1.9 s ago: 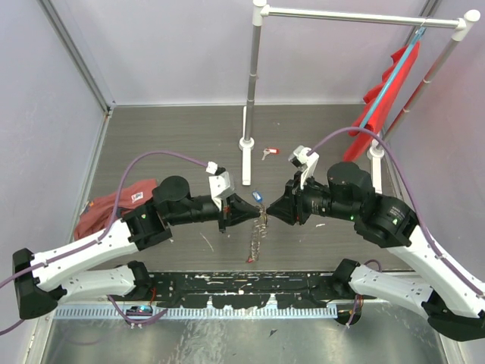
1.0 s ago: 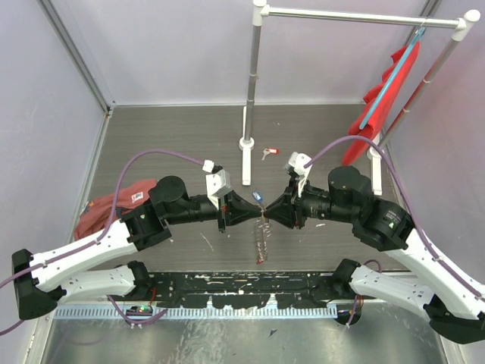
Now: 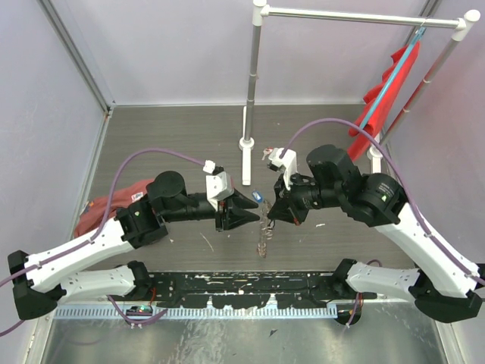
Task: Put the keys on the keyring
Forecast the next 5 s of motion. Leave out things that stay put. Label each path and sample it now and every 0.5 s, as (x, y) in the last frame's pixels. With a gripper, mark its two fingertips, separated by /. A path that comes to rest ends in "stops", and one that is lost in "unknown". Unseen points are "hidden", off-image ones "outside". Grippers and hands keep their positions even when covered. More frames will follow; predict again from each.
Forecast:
large metal keyring disc with tagged keys: (264, 228) (267, 238) (266, 243) (264, 242) (263, 239) (262, 237) (263, 230) (268, 231) (262, 233) (265, 231) (266, 230)
key with yellow tag: (271, 220) (275, 224) (278, 228) (276, 226) (272, 222) (268, 218) stops
robot's left gripper: (259, 207)/(260, 216) (264, 213)/(266, 224) (267, 216)/(268, 226) (272, 221)/(272, 226) (272, 222)/(272, 222) (265, 216)/(265, 216) stops
robot's right gripper: (269, 215)/(269, 215) (274, 220)/(274, 220) (274, 222)/(274, 222) (273, 221)/(273, 221) (273, 223)/(273, 222) (273, 211)/(277, 204) (268, 212)/(269, 210) (269, 212)/(269, 212) stops

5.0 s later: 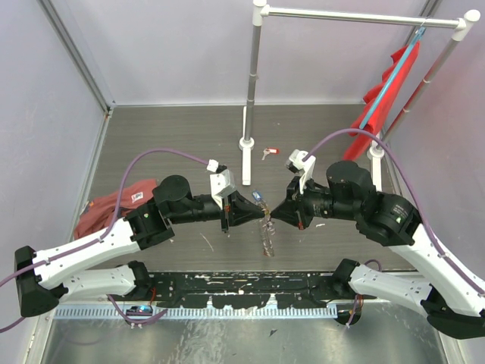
large metal keyring disc with tagged keys: (266, 230) (264, 233) (265, 231) (265, 232) (261, 236) (261, 235) (261, 236) (260, 235) (260, 235) (257, 237) (261, 236)
robot's right gripper: (272, 213)/(272, 213) (270, 214)/(271, 213) (277, 214)/(280, 208) (280, 210)/(282, 204) (269, 217)/(270, 210) (266, 221)/(267, 215) (268, 218)/(269, 210) (263, 220)/(263, 215) (263, 221)/(263, 217) (264, 219)/(264, 219) (267, 218)/(267, 218)

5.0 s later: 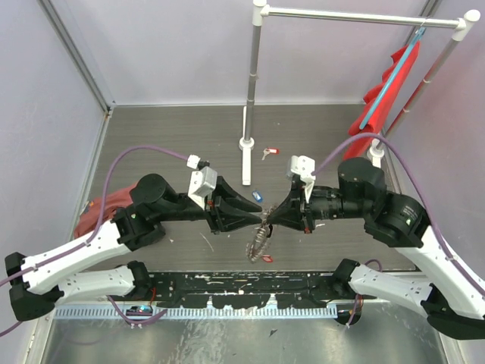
large metal keyring disc with tagged keys: (261, 236) (259, 234) (265, 238) (268, 243) (267, 244) (264, 245) (264, 243) (265, 238) (266, 234) (263, 236) (258, 240)
key with yellow tag: (269, 223) (283, 233) (278, 232) (272, 229) hidden hidden hidden hidden (268, 221) (266, 225) (260, 230)
robot's left gripper: (262, 210)/(262, 219) (259, 207)/(260, 216) (263, 211)/(263, 222) (266, 219)/(266, 230) (269, 218)/(269, 229) (271, 224)/(271, 229) (270, 225)/(270, 225) (263, 221)/(263, 221) (262, 213)/(262, 213) (260, 216)/(260, 216) (255, 219)/(255, 219)
robot's right gripper: (267, 218)/(267, 218) (274, 224)/(274, 224) (277, 229)/(277, 229) (275, 231)/(275, 231) (273, 231)/(273, 231) (273, 231)/(273, 231) (272, 230)/(273, 228) (273, 215)/(275, 210) (270, 216)/(272, 210) (281, 204)/(286, 197) (279, 205)/(285, 198)

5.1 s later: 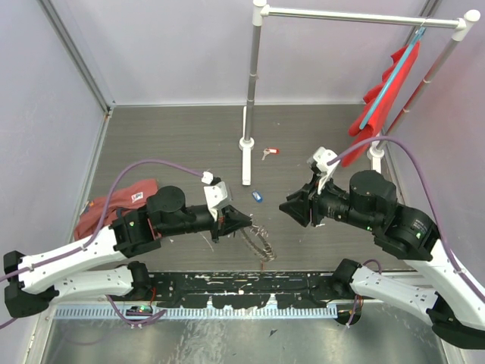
large metal keyring disc with tagged keys: (256, 241) (240, 240) (242, 236) (252, 239) (252, 239) (252, 239) (252, 239) (252, 239) (253, 239) (257, 239) (264, 237)
key with yellow tag: (258, 231) (243, 231) hidden (275, 226) (275, 226) (275, 226) (275, 226) (275, 226) (275, 226) (276, 224) (277, 218)
robot's left gripper: (252, 220)/(252, 220) (238, 220)/(238, 220) (258, 218)/(258, 218) (251, 192)/(263, 205) (205, 177)/(223, 182) (196, 189)/(215, 193) (194, 187)/(213, 192) (190, 189)/(209, 196) stops
robot's right gripper: (279, 205)/(285, 198) (281, 205)/(288, 199) (287, 203)/(299, 197) (293, 200)/(312, 197) (268, 215)/(285, 211) (271, 232)/(281, 231) (270, 247)/(285, 249) (279, 235)/(293, 240) (271, 242)/(281, 246) (279, 242)/(279, 242) (286, 231)/(290, 231)

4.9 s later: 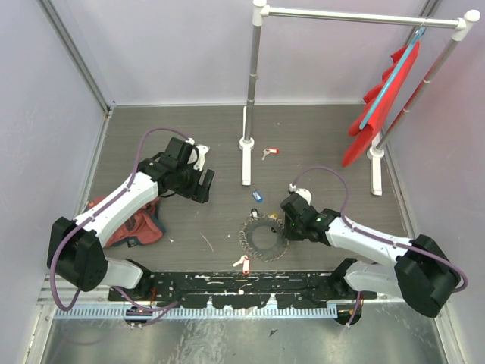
large metal keyring disc with tagged keys: (264, 237) (264, 237) (265, 237) (265, 237) (265, 237) (265, 235) (263, 234) (263, 248) (264, 251) (266, 250) (268, 249)
key with yellow tag: (277, 218) hidden hidden hidden hidden hidden hidden (268, 223) hidden hidden hidden
robot's right gripper: (286, 235)/(287, 235) (281, 215)/(288, 214) (261, 218)/(269, 215) (262, 211)/(270, 207) (262, 213)/(267, 211) (264, 212)/(264, 212) (261, 209)/(261, 209) (256, 219)/(263, 213) (262, 218)/(268, 216) (259, 228)/(264, 225) (262, 225)/(263, 225)

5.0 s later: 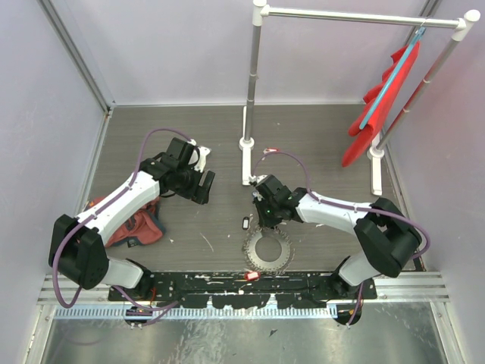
large metal keyring disc with tagged keys: (268, 249) (274, 243) (281, 237) (271, 233) (263, 242) (262, 243) (262, 243) (262, 239) (260, 224) (248, 228) (245, 234)
key with yellow tag: hidden hidden hidden (277, 211) (259, 218) (255, 220) (255, 220) (257, 216) (258, 202) (241, 206) (231, 213)
robot's right gripper: (263, 224)/(263, 224) (274, 217)/(274, 217) (281, 212)/(281, 212) (262, 209)/(262, 209) (244, 225)/(245, 223) (260, 217)/(268, 213) (277, 231)/(292, 229) (283, 237)/(288, 237) (283, 224)/(284, 224) (266, 222)/(266, 222) (271, 219)/(277, 211)

